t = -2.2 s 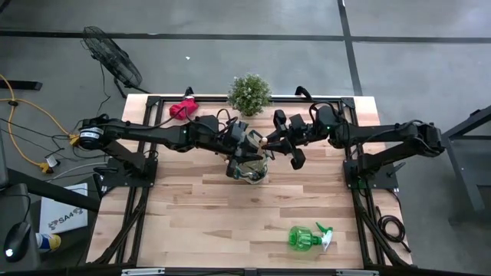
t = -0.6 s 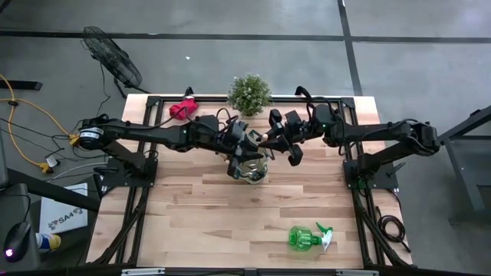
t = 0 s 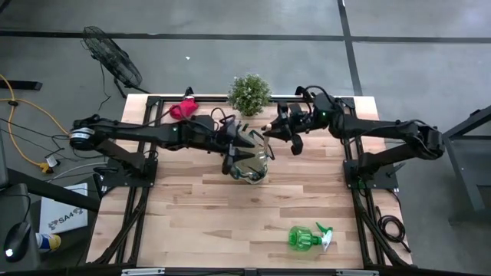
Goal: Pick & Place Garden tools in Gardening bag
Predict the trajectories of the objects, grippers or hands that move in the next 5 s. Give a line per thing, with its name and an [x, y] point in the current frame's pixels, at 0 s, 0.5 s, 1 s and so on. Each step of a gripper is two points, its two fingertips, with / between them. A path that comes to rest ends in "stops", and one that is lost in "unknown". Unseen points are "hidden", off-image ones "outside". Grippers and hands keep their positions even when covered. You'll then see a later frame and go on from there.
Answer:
small wooden-handled garden tool: [266, 137] [266, 135] [263, 138] [265, 136] [266, 138] [263, 142] [260, 144] [259, 145] [261, 140] stops
robot's left gripper: [255, 146]/[255, 155] [248, 135]/[249, 144] stops
robot's right gripper: [262, 134]/[261, 131] [265, 131]/[264, 128] [261, 134]/[259, 131] [262, 132]/[261, 129] [265, 136]/[263, 133] [260, 145]/[259, 142] [258, 146]/[256, 144] [255, 145]/[254, 143] [257, 139]/[255, 137] [259, 137]/[258, 134] [263, 134]/[261, 132]

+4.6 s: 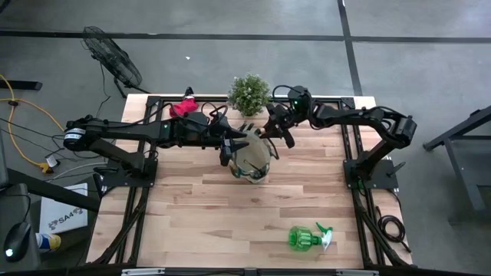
small wooden-handled garden tool: [262, 137] [263, 137] [263, 137] [263, 138] [262, 139] [264, 140] [267, 143] [271, 145] stops
robot's right gripper: [259, 136]/[258, 134] [263, 133]/[262, 131] [261, 135]/[260, 133] [257, 137]/[256, 134] [256, 136]/[255, 134] [256, 137]/[255, 134] [261, 130]/[260, 127] [279, 130]/[279, 130] [275, 132]/[275, 132] [273, 137]/[273, 137] [273, 140]/[273, 140]

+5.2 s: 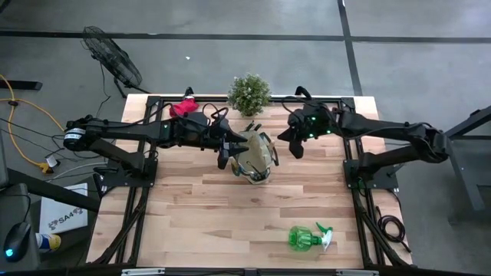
green spray bottle: [308, 238] [308, 238] [308, 238] [308, 238] [308, 238] [308, 238] [308, 238] [305, 233] [299, 226] [293, 218] [282, 199]
robot's left gripper: [247, 141]/[249, 148] [246, 144]/[247, 152] [245, 151]/[244, 160] [239, 160]/[237, 169] [236, 162]/[234, 170] [236, 162]/[234, 170] [236, 162]/[234, 170] [236, 161]/[234, 170] [236, 161]/[234, 170] [236, 161]/[234, 170] [231, 152]/[230, 161]
robot's right gripper: [277, 138]/[277, 138] [306, 168]/[306, 168] [321, 202]/[321, 202] [328, 228]/[331, 222] [329, 244]/[332, 233] [320, 247]/[322, 235] [315, 245]/[316, 232] [313, 244]/[313, 230] [312, 241]/[313, 232] [305, 238]/[306, 232] [283, 216]/[285, 211]

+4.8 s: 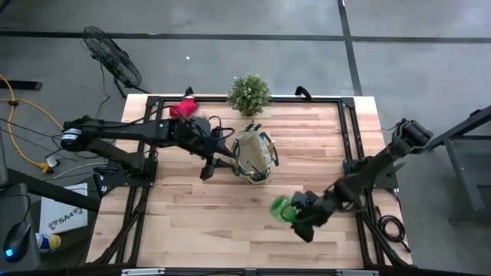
green spray bottle: [289, 214] [270, 176] [259, 153] [252, 140] [251, 144] [252, 147] stops
robot's left gripper: [235, 158]/[233, 167] [228, 148]/[227, 158] [226, 149]/[225, 158] [222, 150]/[221, 159] [219, 149]/[218, 158] stops
robot's right gripper: [292, 228]/[294, 222] [267, 191]/[267, 186] [254, 154]/[256, 150] [245, 146]/[249, 144] [245, 150]/[250, 148] [246, 153]/[251, 152] [249, 158]/[254, 157] [248, 159]/[256, 157] [249, 158]/[257, 156] [256, 151]/[263, 149] [250, 134]/[250, 134]

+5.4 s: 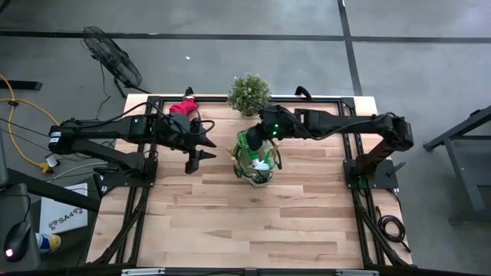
robot's left gripper: [216, 147]/[216, 156] [216, 147]/[216, 156] [216, 147]/[216, 156] [216, 147]/[216, 156] [216, 147]/[216, 156] [216, 147]/[216, 155] [215, 143]/[217, 152] [216, 140]/[218, 148] [213, 129]/[217, 136] [204, 115]/[212, 120] [181, 102]/[194, 109]
robot's right gripper: [249, 130]/[249, 130] [249, 140]/[249, 140] [249, 142]/[250, 142] [248, 143]/[248, 143] [250, 144]/[250, 144] [255, 142]/[255, 142] [254, 144]/[254, 144] [254, 149]/[254, 149] [258, 145]/[258, 145] [281, 132]/[282, 127] [291, 126]/[297, 116]

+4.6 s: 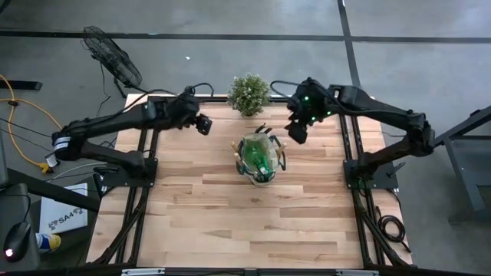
red gardening gloves: hidden [183, 109] [183, 109] [182, 111] [193, 120] [214, 123] [237, 136] [254, 146] [258, 148] stops
robot's left gripper: [199, 111]/[208, 117] [179, 102]/[191, 109] [176, 107]/[187, 114] [177, 114]/[184, 118] [188, 126]/[188, 127] [208, 125]/[209, 126] [237, 135]/[237, 136] [253, 145]/[252, 147] [255, 144]/[255, 145] [250, 145]/[250, 145] [254, 144]/[249, 150]
robot's right gripper: [284, 130]/[287, 122] [291, 125]/[298, 114] [292, 120]/[301, 111] [293, 117]/[303, 108] [292, 118]/[302, 109] [290, 123]/[298, 113] stops

